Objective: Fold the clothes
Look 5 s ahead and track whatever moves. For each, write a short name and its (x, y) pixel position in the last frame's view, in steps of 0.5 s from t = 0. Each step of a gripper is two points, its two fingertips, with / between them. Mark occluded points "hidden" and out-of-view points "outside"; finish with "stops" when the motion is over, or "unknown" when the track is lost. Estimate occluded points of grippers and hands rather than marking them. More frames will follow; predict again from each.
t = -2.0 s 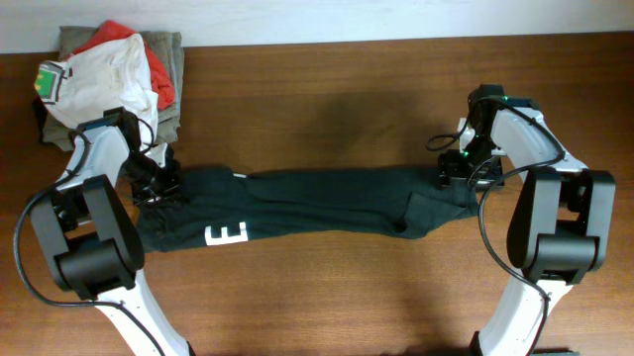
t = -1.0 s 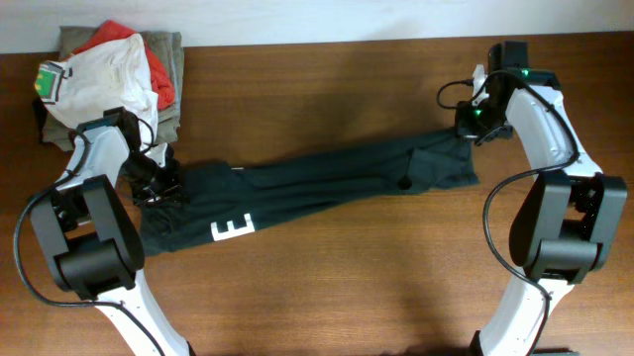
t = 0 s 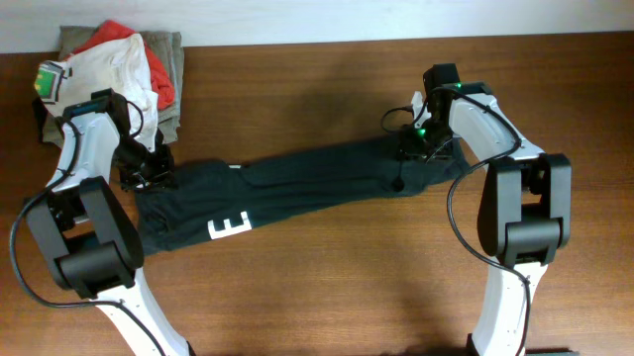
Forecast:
robot's left gripper: (168, 187)/(175, 184) (168, 187)/(175, 184) (168, 187)/(177, 183) (229, 164)/(232, 163) (246, 202)/(246, 202) (219, 182)/(255, 175) stops
robot's right gripper: (398, 158)/(418, 159) (426, 133)/(426, 133) (453, 138)/(459, 139) (435, 132)/(437, 132) (440, 163)/(440, 163) (468, 154)/(507, 169) (421, 181)/(443, 189) (451, 170)/(452, 170) (343, 192)/(376, 184) (374, 181)/(378, 181) (340, 177)/(346, 177)

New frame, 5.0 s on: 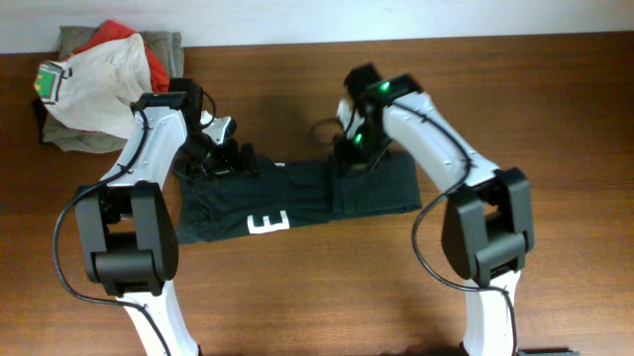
robot's left gripper: (218, 180)/(257, 172) (218, 181)/(257, 173) (217, 180)/(256, 173) (181, 186)/(218, 168) (192, 210)/(221, 193) (189, 203)/(189, 203) (235, 157)/(235, 157) (317, 178)/(318, 178) (319, 172)/(335, 173) (339, 180)/(350, 181) (325, 173)/(339, 176)
robot's right gripper: (340, 177)/(346, 177) (321, 178)/(336, 177) (398, 200)/(414, 201) (463, 122)/(508, 134) (500, 125)/(544, 143) stops

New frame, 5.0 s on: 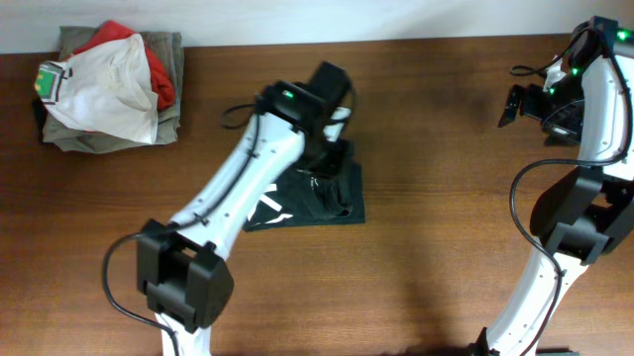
dark T-shirt with white lettering: (304, 191) (326, 197) (335, 199) (346, 194) (346, 194) (346, 194) (349, 194) (368, 193) (239, 105) (130, 60) (107, 64)
robot's left gripper: (325, 173)/(339, 176) (355, 206)/(365, 208) (348, 167)/(361, 171) (378, 176)/(390, 180) (378, 210)/(379, 210) (408, 226)/(415, 229) (260, 161)/(296, 154) (320, 192)/(331, 189) (204, 106)/(206, 105) (84, 41)/(87, 40) (7, 81)/(56, 62)

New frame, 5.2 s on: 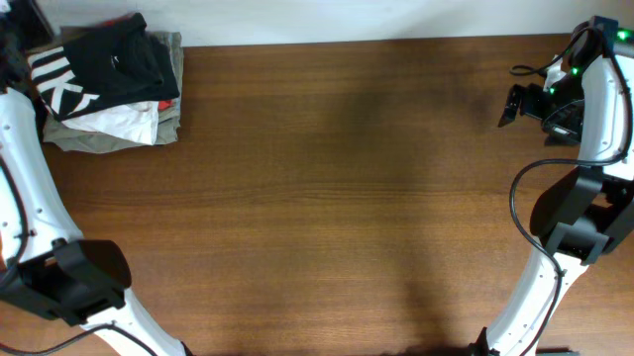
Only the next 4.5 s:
robot's left gripper: outside/(32, 4) (76, 51)/(79, 49) (38, 53)/(106, 34) (57, 94)/(122, 74) (57, 94)/(122, 74) (57, 95)/(122, 74) (57, 95)/(122, 74) (138, 143)/(196, 138) (152, 220)/(208, 219) (155, 227)/(208, 224)
robot's right gripper: (500, 125)/(544, 142) (500, 125)/(544, 142) (501, 91)/(544, 107) (543, 193)/(626, 188) (438, 222)/(494, 197) (431, 219)/(483, 206) stops

